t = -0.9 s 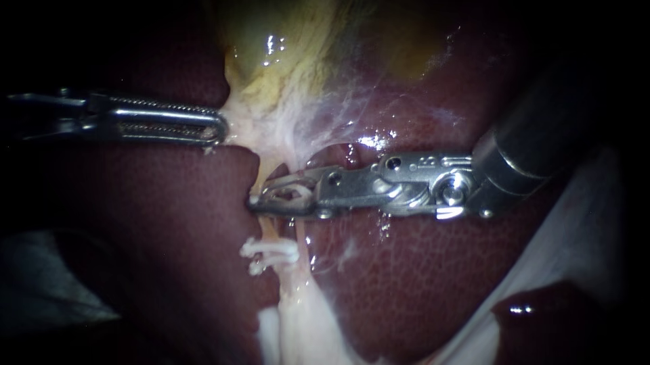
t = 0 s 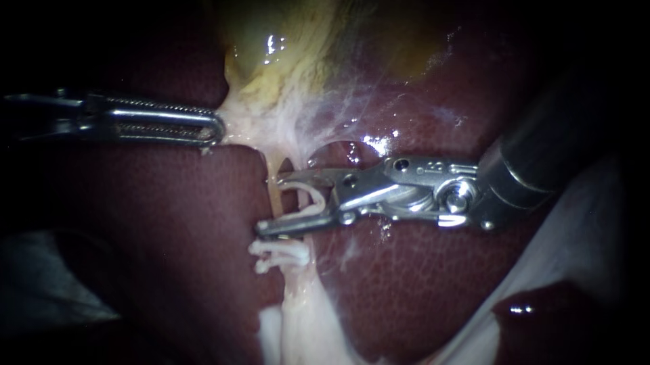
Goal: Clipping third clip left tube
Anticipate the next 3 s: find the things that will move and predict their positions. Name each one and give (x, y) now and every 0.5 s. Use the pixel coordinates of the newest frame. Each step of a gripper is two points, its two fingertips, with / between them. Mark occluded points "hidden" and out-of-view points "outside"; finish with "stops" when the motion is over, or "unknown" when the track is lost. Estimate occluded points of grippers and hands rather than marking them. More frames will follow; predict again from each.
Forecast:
white surgical clip: (298, 203) (304, 202) (288, 207) (281, 208) (274, 210) (267, 211) (272, 209)
right gripper: (276, 180)/(256, 230) (278, 184)/(270, 230) (255, 190)/(255, 235) (247, 196)/(245, 229) (239, 202)/(235, 224) (231, 208)/(224, 218) (236, 205)/(231, 215)

